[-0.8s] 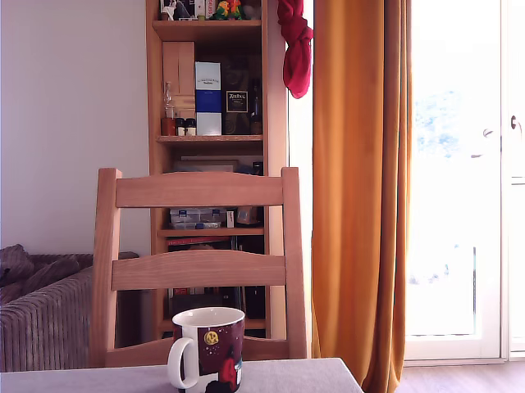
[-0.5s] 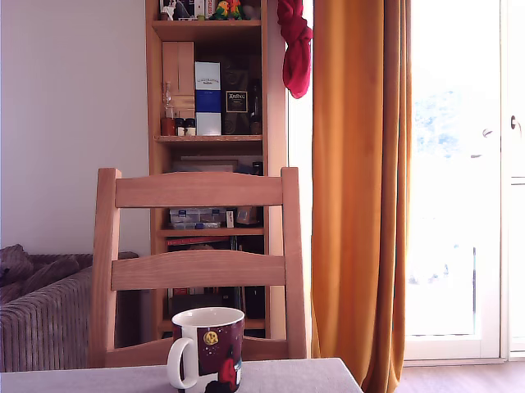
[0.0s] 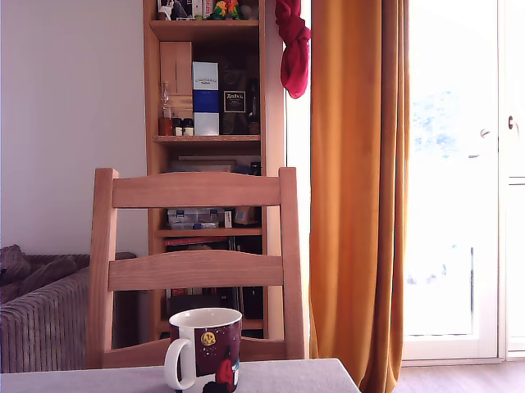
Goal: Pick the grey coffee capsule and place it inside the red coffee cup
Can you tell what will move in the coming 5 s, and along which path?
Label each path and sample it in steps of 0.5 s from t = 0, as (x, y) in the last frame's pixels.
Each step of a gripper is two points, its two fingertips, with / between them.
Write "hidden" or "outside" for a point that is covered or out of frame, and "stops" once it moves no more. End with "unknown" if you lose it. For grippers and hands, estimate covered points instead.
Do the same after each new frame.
grey coffee capsule: hidden hidden hidden hidden hidden hidden (95, 356) (158, 284) (190, 265) hidden hidden
gripper: outside outside outside/(47, 326) outside outside outside outside (166, 276)/(182, 272) (198, 273)/(215, 269) (193, 277)/(217, 271) (192, 278)/(209, 274)

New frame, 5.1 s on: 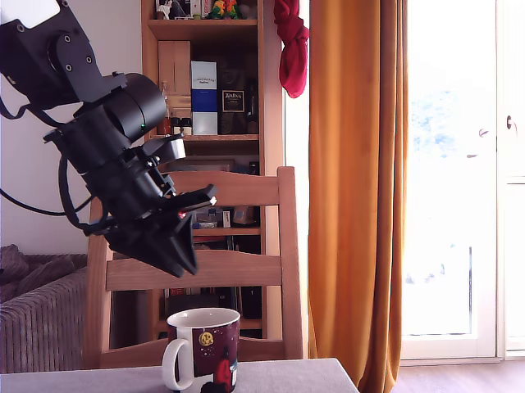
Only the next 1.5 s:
gripper: (185, 276)/(196, 274) (120, 218)/(120, 217) (75, 161)/(75, 161) unknown

